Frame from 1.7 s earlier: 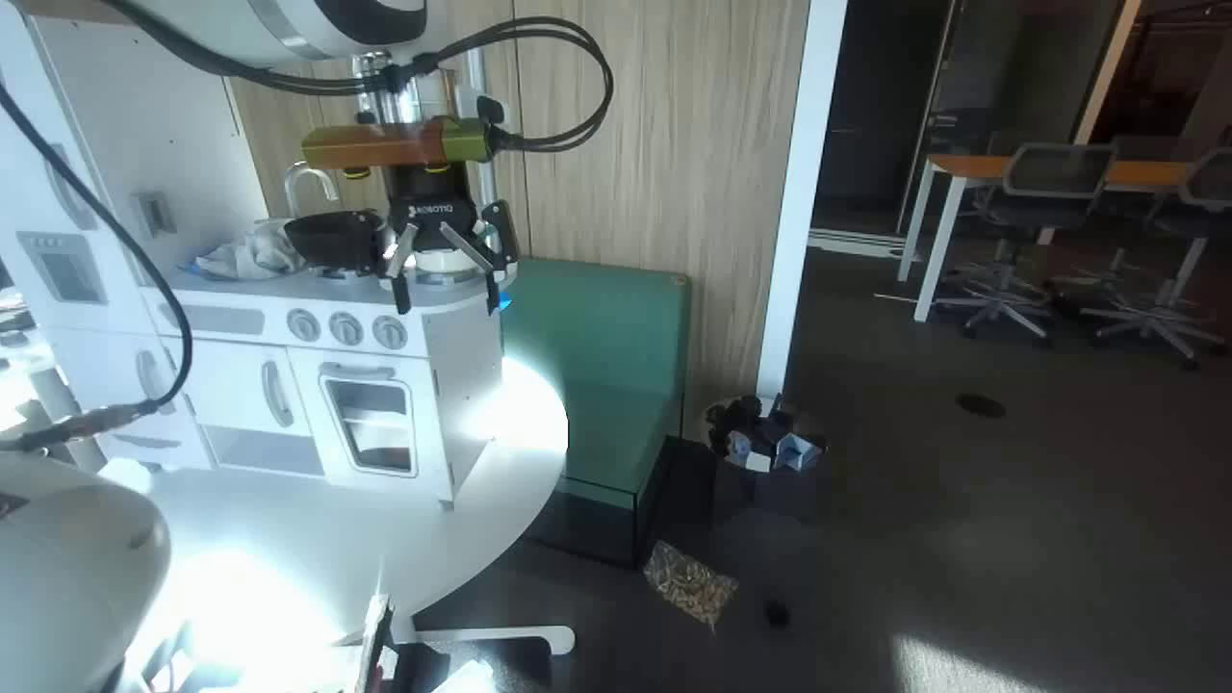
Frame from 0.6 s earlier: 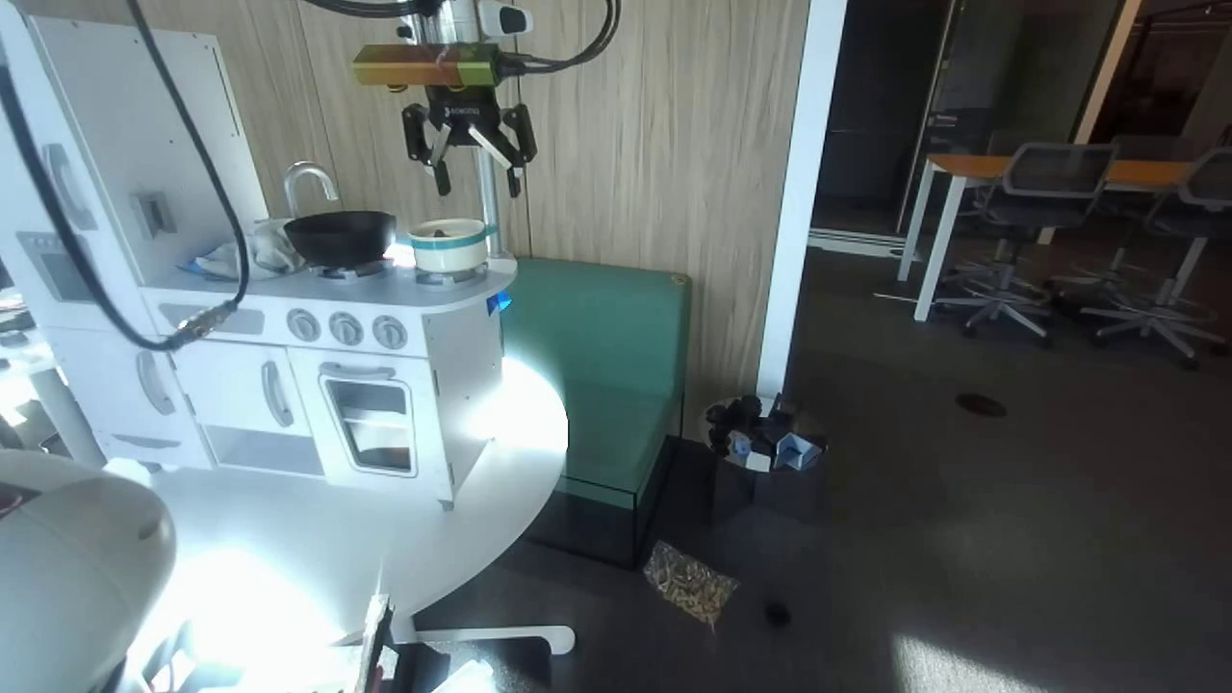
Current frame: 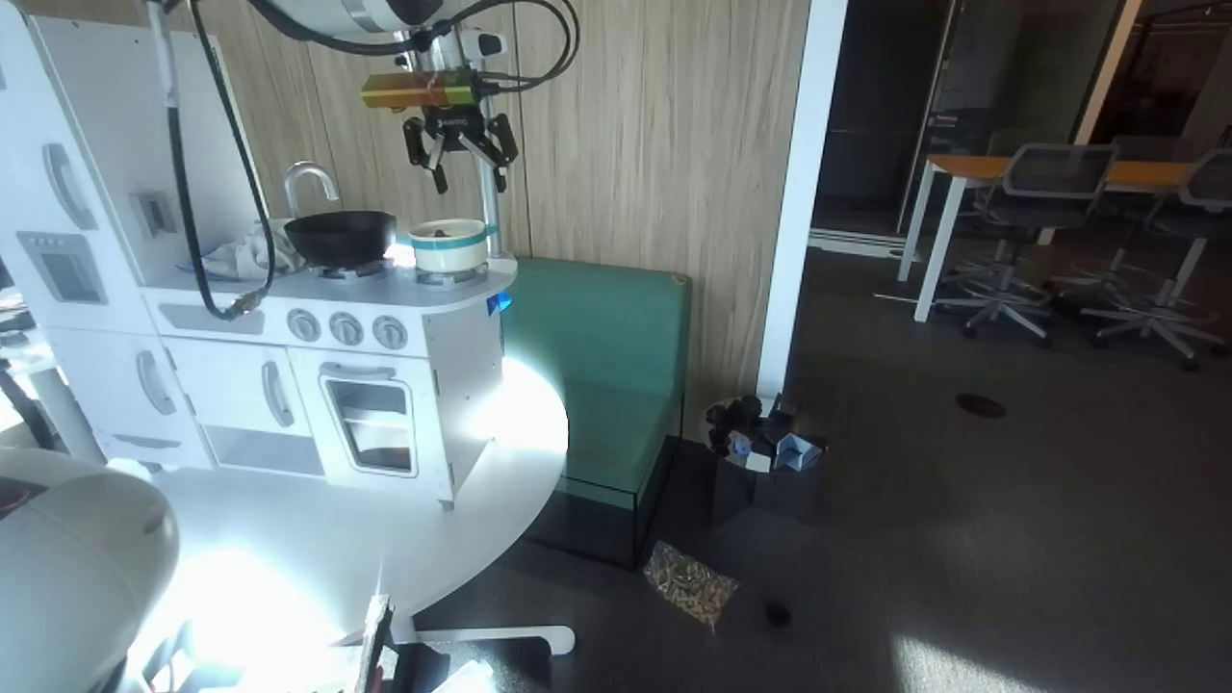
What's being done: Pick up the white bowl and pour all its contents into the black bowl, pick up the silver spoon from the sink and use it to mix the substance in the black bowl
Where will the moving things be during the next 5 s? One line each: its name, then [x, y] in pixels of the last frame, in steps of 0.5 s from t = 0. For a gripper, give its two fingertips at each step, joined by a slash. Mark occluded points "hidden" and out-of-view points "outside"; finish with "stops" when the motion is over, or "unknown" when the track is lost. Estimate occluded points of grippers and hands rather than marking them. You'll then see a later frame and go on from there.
white bowl with teal stripe: [449, 246] [449, 246] [449, 246] [442, 240] [435, 234] [424, 222] [399, 184] [379, 157] [371, 168] [353, 168] [359, 160]
gripper: [502, 192]/[447, 194] [521, 208]/[470, 213] [516, 237]/[471, 241] [503, 239]/[485, 241] [489, 239]/[485, 239] [470, 213]/[466, 214] [436, 151]/[432, 152] [414, 131]/[411, 133] [394, 136]/[392, 139] [365, 137]/[363, 139] [359, 123]/[358, 126]

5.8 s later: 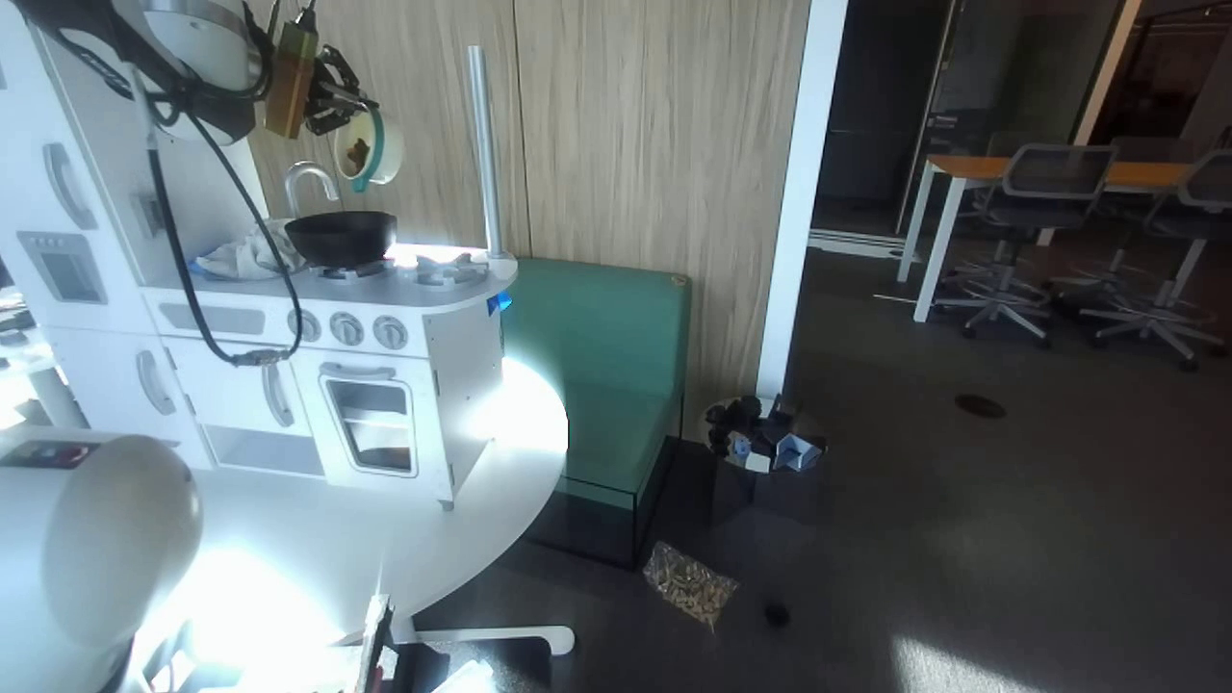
white bowl with teal stripe: [368, 148] [381, 164] [375, 160] [361, 145] [346, 131] [375, 162] [379, 167] [371, 164] [353, 149] stops
brown toy food: [358, 154] [373, 171] [367, 167] [352, 153] [337, 139] [364, 178] [365, 196] [359, 193] [343, 178] stops
green toy food: hidden [389, 183] [379, 173] [364, 159] [348, 144] [356, 217] hidden hidden hidden hidden hidden
gripper: [372, 106]/[371, 109] [390, 133]/[389, 136] [380, 131]/[380, 134] [353, 134]/[353, 138] [328, 85]/[329, 89] [363, 114]/[364, 118] [363, 124]/[363, 128] [362, 131]/[362, 135] [322, 99]/[323, 103] [349, 119]/[350, 123] [337, 110]/[338, 113]

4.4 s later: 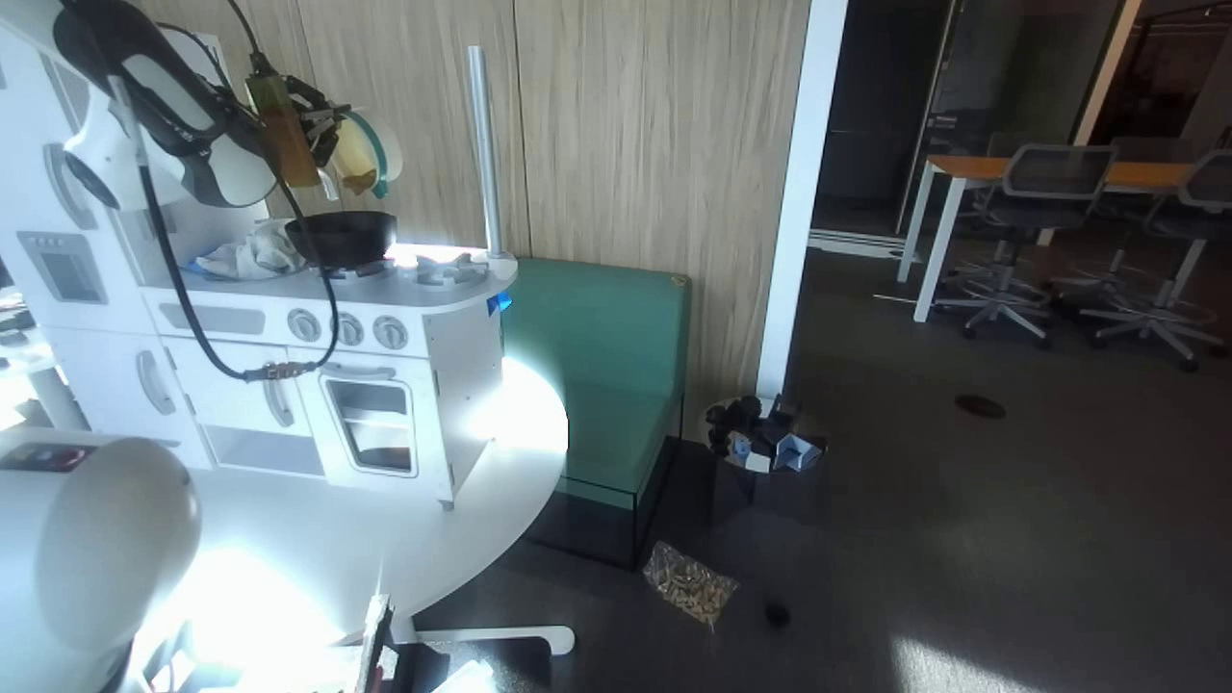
white bowl with teal stripe: [366, 152] [360, 146] [356, 166] [320, 115] [350, 123] [369, 132] [383, 146] [378, 114] [396, 139] [364, 173] [370, 201]
brown toy food: [358, 181] [354, 173] [348, 196] [318, 148] [348, 156] [367, 167] [376, 179] [356, 143] [358, 152] [322, 165] hidden
gripper: [342, 109]/[343, 113] [334, 99]/[336, 103] [336, 124]/[337, 128] [285, 74]/[288, 78] [312, 83]/[315, 87] [337, 95]/[338, 99] [355, 102]/[357, 105] [372, 65]/[372, 70] [420, 97]/[418, 101] [411, 152]/[408, 153] [414, 190]/[409, 190]

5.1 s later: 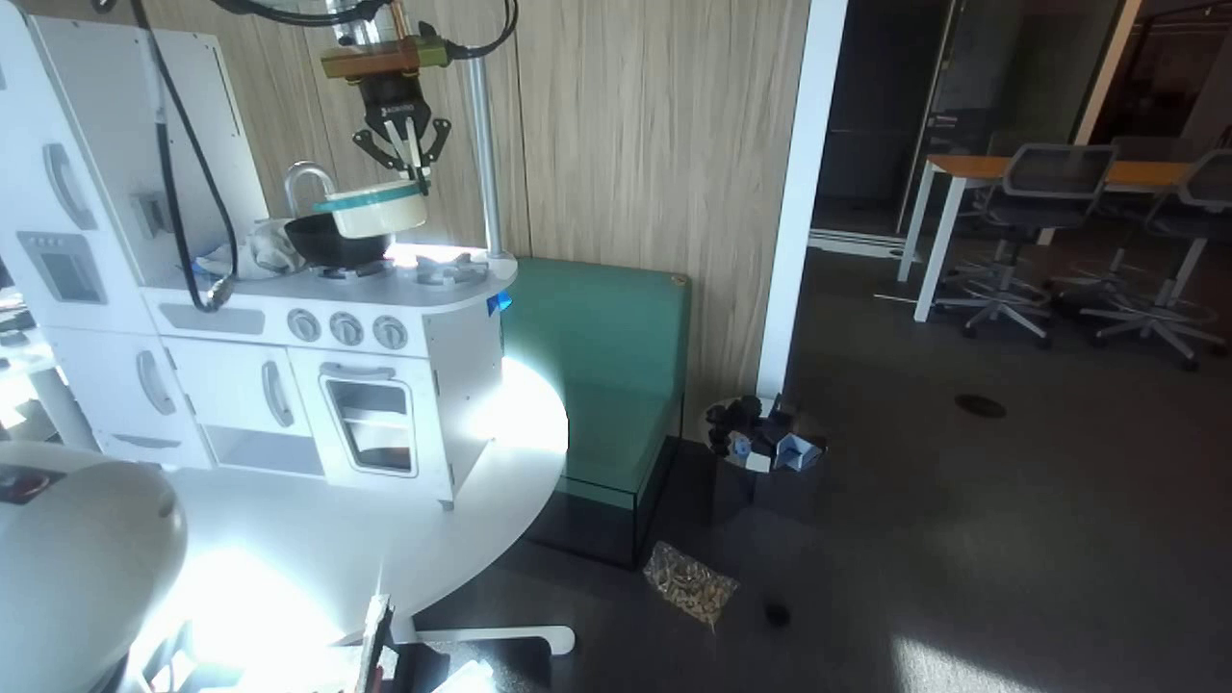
white bowl with teal stripe: [377, 208] [422, 232] [433, 244] [445, 246] stops
black bowl: [341, 237] [341, 237] [341, 237] [341, 237] [341, 237] [341, 237] [341, 237] [333, 239] [316, 243] stops
gripper: [427, 196]/[422, 197] [466, 218]/[462, 219] [472, 228]/[469, 229] [482, 223]/[466, 229] [495, 204]/[451, 221] [415, 154]/[360, 173] [312, 158]/[252, 179] [310, 223]/[266, 251] [245, 211]/[218, 251] [240, 157]/[219, 204] [215, 161]/[189, 207]

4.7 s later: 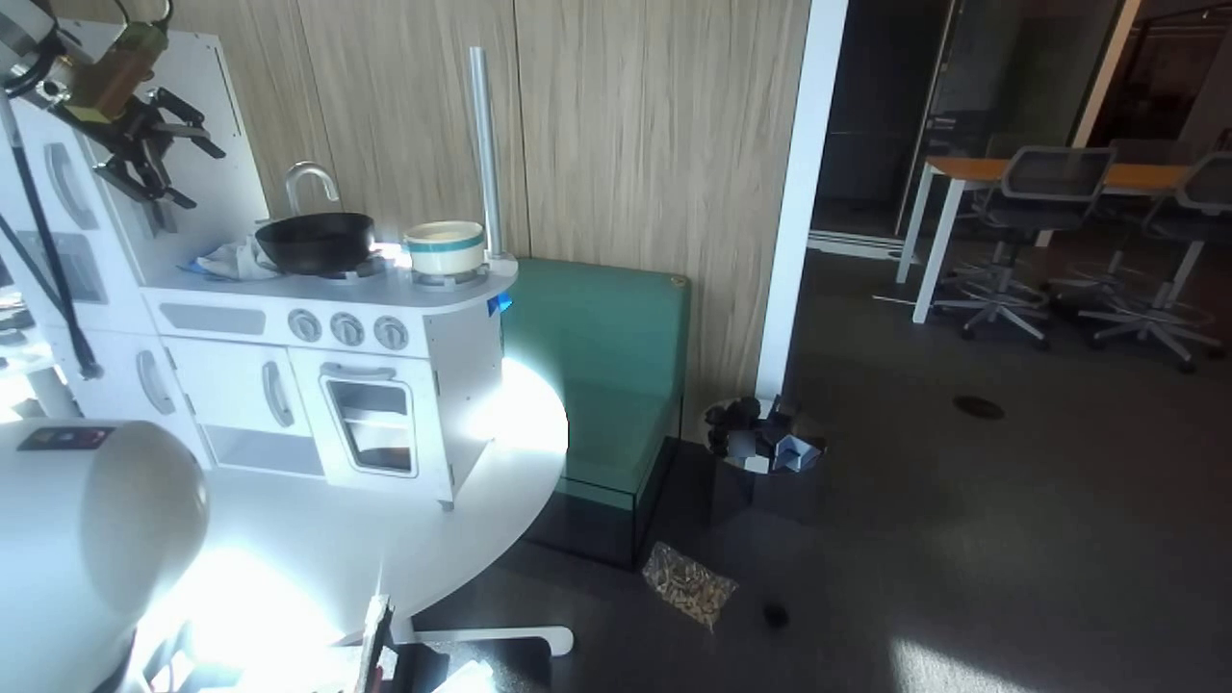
gripper: [219, 156]/[194, 203] [196, 175]/[172, 221] [189, 216]/[153, 254] [170, 251]/[128, 284] [193, 253]/[153, 284] [204, 267]/[167, 296] [176, 253]/[141, 285] [187, 258]/[151, 290] [196, 260]/[161, 291] [180, 276]/[162, 292] [175, 277]/[162, 289]

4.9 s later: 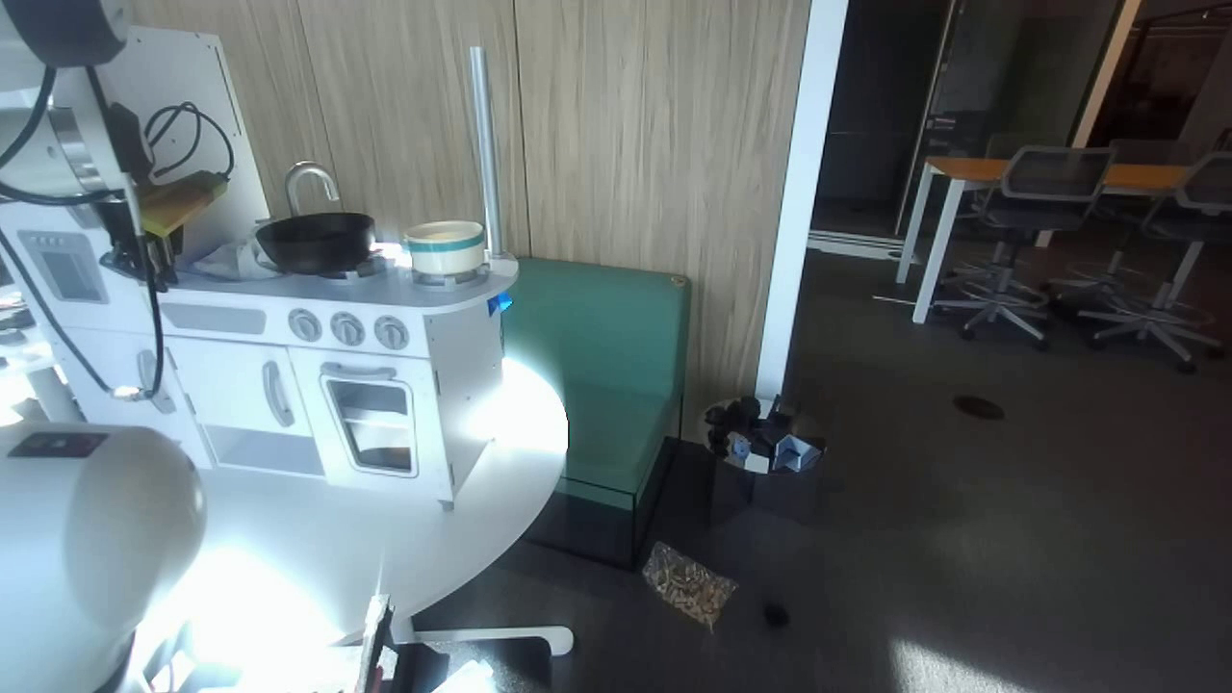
silver spoon: [212, 270] [212, 270] [212, 270] [212, 270] [212, 270] [218, 249] [198, 179] [214, 112] [233, 114] [249, 150] [270, 171]
gripper: [170, 282]/[161, 289] [195, 255]/[167, 280] [201, 252]/[163, 283] [185, 268]/[162, 288] [177, 273]/[175, 275] [169, 242]/[167, 243] [133, 155]/[131, 157] [150, 72]/[148, 74] [163, 58]/[160, 60] [191, 85]/[188, 87] [220, 122]/[217, 123]

